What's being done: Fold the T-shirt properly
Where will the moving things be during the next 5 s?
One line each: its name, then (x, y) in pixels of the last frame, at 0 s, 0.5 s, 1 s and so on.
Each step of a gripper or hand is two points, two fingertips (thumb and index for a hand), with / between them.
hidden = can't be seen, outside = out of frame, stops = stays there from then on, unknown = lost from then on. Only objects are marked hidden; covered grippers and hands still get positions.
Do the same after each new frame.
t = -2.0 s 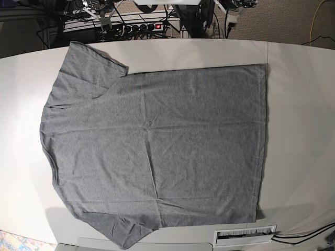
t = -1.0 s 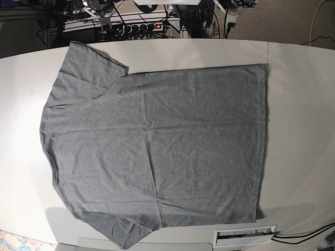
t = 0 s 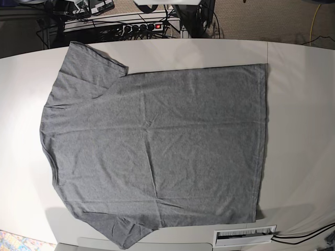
grey T-shirt: (150, 145) (150, 145) (150, 145) (150, 145) (150, 145) (150, 145) (150, 145) (152, 145) (158, 143) (165, 140) (166, 140)
robot's left gripper: outside outside (257, 22)/(256, 22) (262, 50)/(261, 49) (246, 71)/(246, 70) (248, 71)/(246, 61) (255, 82)/(253, 73) (260, 78)/(260, 77) (269, 69)/(269, 69) (277, 70)/(277, 69) (277, 70)/(277, 69)
robot's right gripper: outside (59, 10)/(59, 10) (49, 39)/(49, 40) (45, 58)/(45, 59) (45, 64)/(42, 67) (44, 62)/(40, 66) (43, 64)/(39, 68) (41, 69)/(38, 72) (70, 49)/(61, 62) (87, 41)/(81, 53) (92, 44)/(85, 57)

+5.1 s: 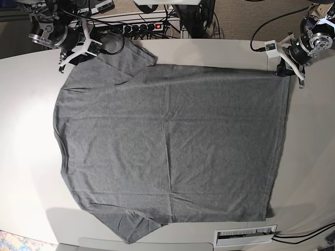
grey T-shirt: (166, 140) (169, 139) (169, 137) (174, 129) (182, 117) (183, 126) (184, 137) (183, 147) stops
robot's left gripper: (277, 70)/(277, 69) (277, 69)/(277, 68) (277, 67)/(277, 66) (283, 54)/(283, 53) (291, 37)/(292, 36) (299, 64)/(299, 63) (304, 107)/(303, 106) (312, 138)/(311, 137) (311, 139)/(310, 138) (300, 135)/(294, 129) (278, 125)/(277, 124)
robot's right gripper: (94, 46)/(87, 59) (81, 72)/(80, 73) (79, 68)/(78, 69) (80, 51)/(80, 52) (67, 50)/(66, 51) (66, 79)/(65, 80) (63, 113)/(63, 114) (74, 133)/(73, 134) (87, 155)/(86, 155) (86, 153)/(78, 157) (102, 150)/(101, 150)

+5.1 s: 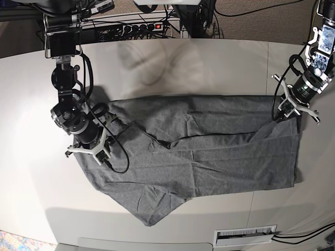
grey T-shirt: (183, 147) (182, 146) (184, 135) (179, 117) (176, 102) stops
robot's left gripper: (277, 124)/(277, 123) (276, 105)/(276, 104) (278, 85)/(278, 85) (277, 59)/(276, 58) (275, 55)/(274, 54) (275, 60)/(275, 59) (285, 80)/(284, 79) (308, 138)/(307, 138) (309, 157)/(302, 155) (289, 159)/(283, 157) (291, 158)/(282, 154)
robot's right gripper: (104, 147)/(103, 147) (102, 127)/(102, 127) (102, 112)/(102, 113) (98, 89)/(98, 90) (89, 74)/(89, 74) (85, 89)/(85, 89) (82, 105)/(82, 106) (83, 110)/(83, 110) (91, 112)/(86, 116) (83, 113)/(77, 117) (83, 113)/(77, 117)

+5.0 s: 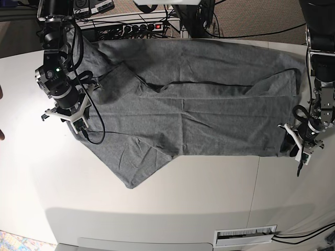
grey T-shirt: (176, 101) (176, 101) (181, 102) (185, 104) (185, 104) (185, 104) (184, 105) (184, 105) (184, 105) (188, 108) (188, 105)
robot's left gripper: (291, 158)/(282, 154) (282, 158)/(281, 157) (289, 161)/(288, 161) (298, 164)/(298, 164) (298, 163)/(298, 163) (298, 163)/(298, 163) (298, 163)/(298, 163) (298, 163)/(298, 163) (298, 163)/(298, 163) (310, 167)/(310, 166) (302, 148)/(302, 148)
robot's right gripper: (83, 113)/(77, 117) (82, 114)/(77, 117) (83, 139)/(72, 143) (92, 157)/(82, 161) (105, 147)/(96, 153) (101, 147)/(101, 148) (101, 147)/(92, 153) (104, 146)/(92, 153) (101, 146)/(100, 146) (103, 142)/(103, 143) (103, 129)/(103, 129)

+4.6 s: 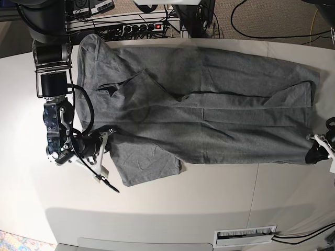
grey T-shirt: (189, 109) (188, 104) (186, 95) (185, 87) (186, 87) (187, 87) (188, 87) (188, 86) (189, 86) stops
robot's left gripper: (308, 164)/(308, 164) (305, 148)/(305, 148) (314, 129)/(314, 129) (305, 99)/(305, 99) (312, 103)/(309, 102) (307, 106)/(303, 104) (307, 107)/(303, 106) stops
robot's right gripper: (105, 141)/(105, 142) (104, 123)/(103, 123) (94, 107)/(93, 108) (77, 104)/(76, 104) (79, 105)/(78, 106) (97, 137)/(89, 141) (112, 131)/(104, 135) (119, 133)/(119, 133) (130, 123)/(129, 123) (124, 80)/(123, 80) (93, 71)/(93, 72)

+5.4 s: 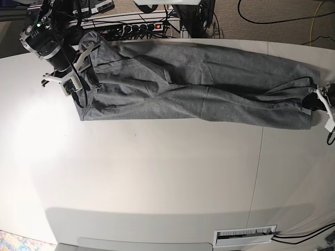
grey T-shirt: (191, 84) (192, 86) (194, 88) (194, 90) (192, 94) (188, 97) (183, 100) (171, 100) (161, 100) (156, 100) (154, 100)
human hand: outside outside outside (14, 57)/(3, 44) (15, 49)/(4, 38) outside outside outside outside outside outside
robot's left gripper: (307, 109)/(303, 108) (308, 111)/(302, 109) (314, 109)/(306, 105) (319, 105)/(311, 101) (299, 109)/(291, 106) (303, 104)/(301, 104) (291, 118)/(290, 117) (250, 126)/(249, 124) (221, 120)/(220, 118) (204, 113)/(203, 111) (184, 89)/(178, 80)
robot's right gripper: (96, 79)/(88, 83) (124, 79)/(121, 80) (139, 76)/(138, 77) (138, 78)/(138, 79) (138, 78)/(137, 79) (133, 82)/(133, 82) (130, 89)/(130, 89) (130, 89)/(130, 89) stops

